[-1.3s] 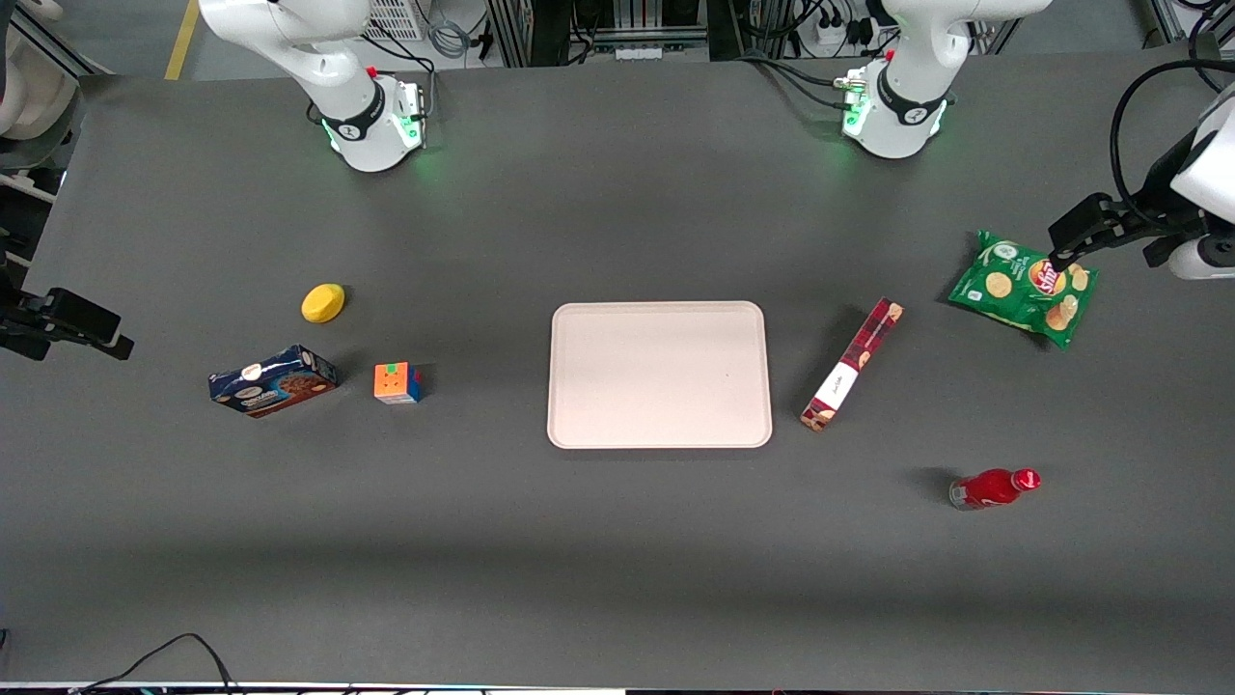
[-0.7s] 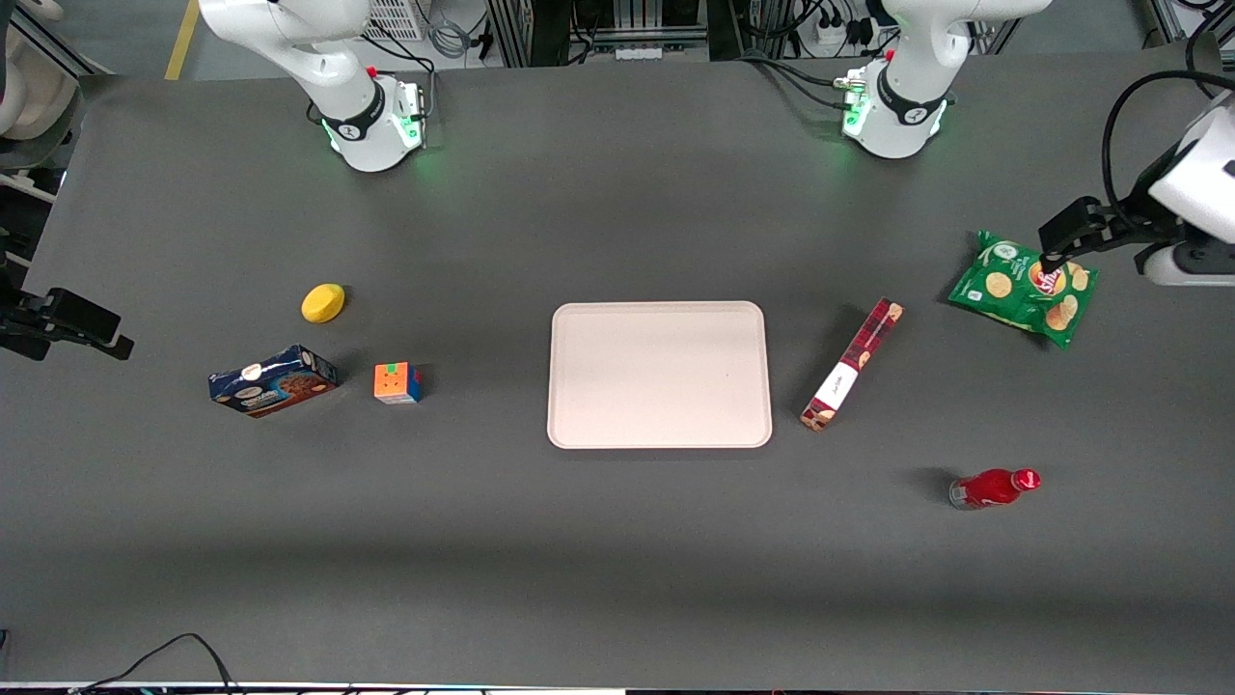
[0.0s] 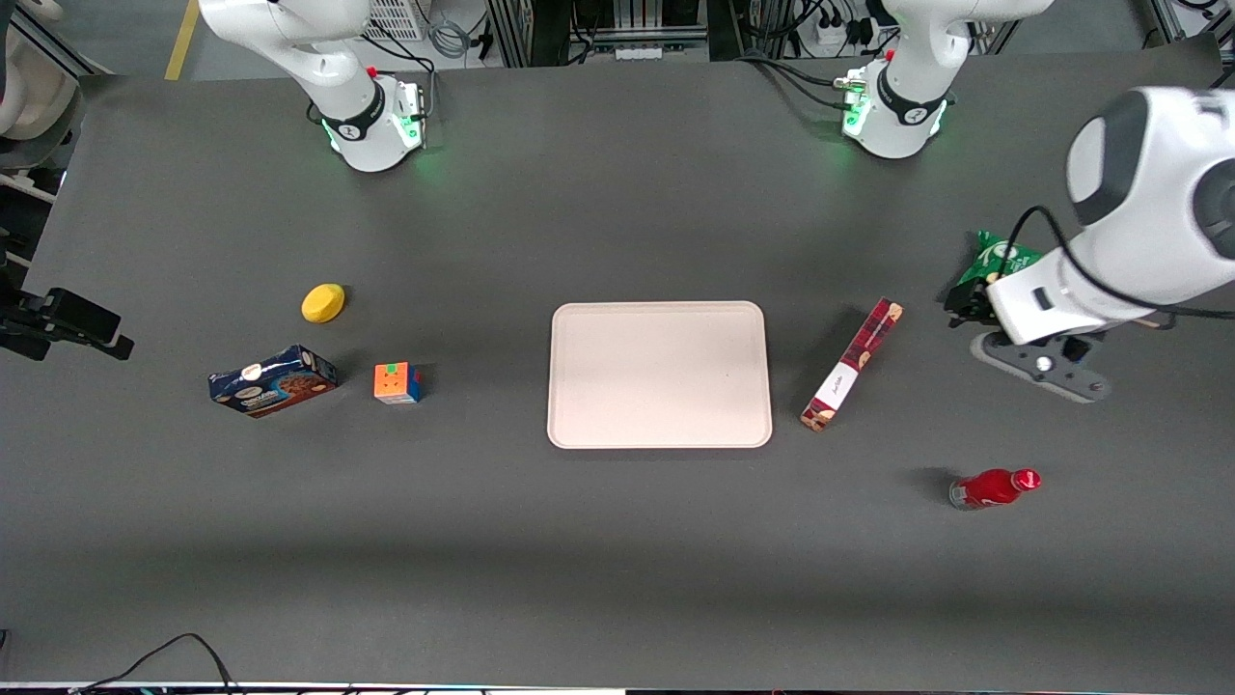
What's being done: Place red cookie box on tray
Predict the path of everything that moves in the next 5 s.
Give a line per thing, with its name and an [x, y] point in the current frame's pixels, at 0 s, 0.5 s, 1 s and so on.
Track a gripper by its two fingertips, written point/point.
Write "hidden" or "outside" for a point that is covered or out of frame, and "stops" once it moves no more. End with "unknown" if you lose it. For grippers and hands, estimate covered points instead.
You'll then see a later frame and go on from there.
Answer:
red cookie box: [851, 365] [851, 365] [851, 365] [851, 365] [851, 365] [852, 365] [861, 364] [863, 360] [804, 356] [745, 352] [736, 356]
gripper: [956, 321]/[1024, 349] [879, 315]/[936, 341] [841, 325]/[894, 350] [834, 325]/[885, 349] [827, 339]/[876, 363] [838, 352]/[870, 368] [851, 358]/[861, 363] [877, 343]/[887, 347] [801, 321]/[812, 322] [725, 336]/[734, 336] [728, 349]/[736, 349]

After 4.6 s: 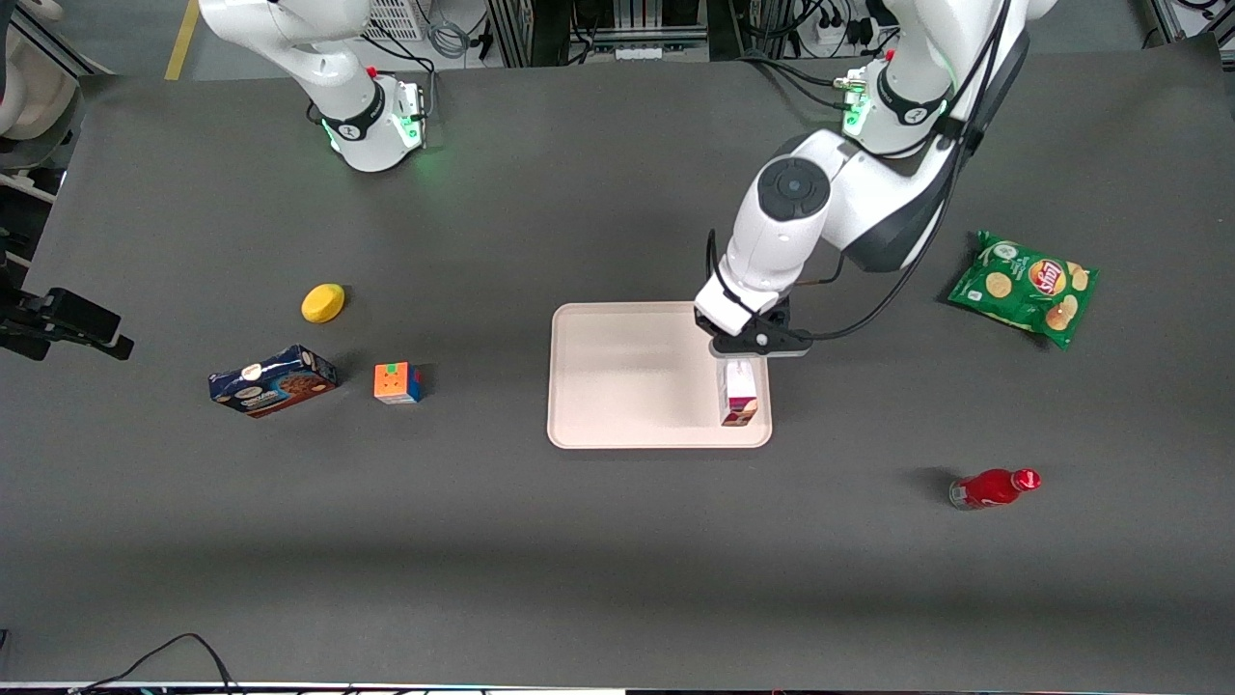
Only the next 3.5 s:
gripper: [726, 340]/[735, 339] [728, 350]/[736, 350] [732, 354]/[740, 354] [737, 362]/[758, 362] [723, 374]/[776, 372] [813, 395]/[873, 380] [986, 321]/[1063, 301] [1059, 272]/[1141, 261]

